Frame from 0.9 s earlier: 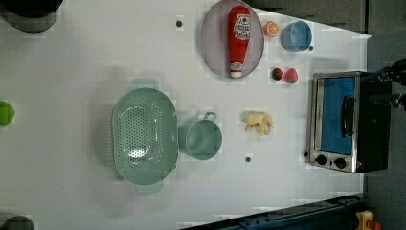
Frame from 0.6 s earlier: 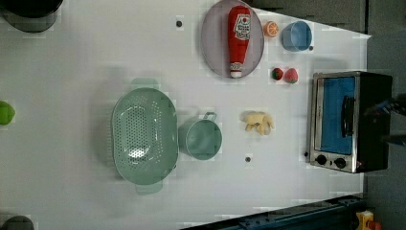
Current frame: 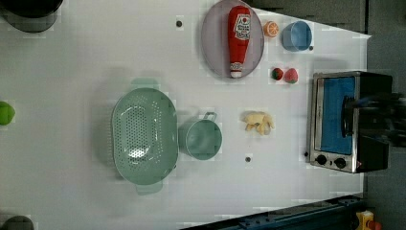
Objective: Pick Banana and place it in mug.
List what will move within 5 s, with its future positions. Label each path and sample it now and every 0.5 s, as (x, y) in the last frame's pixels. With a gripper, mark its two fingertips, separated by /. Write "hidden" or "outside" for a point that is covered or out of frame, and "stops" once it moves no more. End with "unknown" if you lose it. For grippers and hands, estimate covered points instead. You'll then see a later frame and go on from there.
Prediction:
peeled yellow toy banana: (259, 123) (259, 123) (259, 123) (259, 123) (259, 122) (274, 121) (261, 128) (245, 136) (228, 145) (210, 139) (199, 134)
black robot gripper: (346, 106)/(360, 132) (313, 110)/(323, 128) (281, 114)/(287, 124) (252, 117)/(254, 121) (254, 118)/(256, 121) (269, 116)/(271, 121) (257, 123)/(259, 128) (241, 131)/(243, 136) (225, 139)/(227, 144) (215, 138)/(218, 143) (218, 129)/(229, 138)

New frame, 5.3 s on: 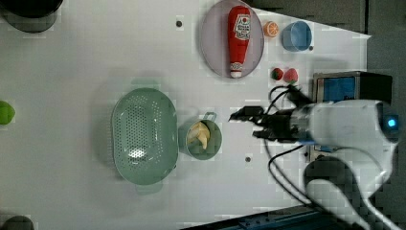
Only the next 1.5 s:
black robot gripper: (229, 118)/(253, 134) (307, 99)/(323, 124) (368, 98)/(380, 128) outside

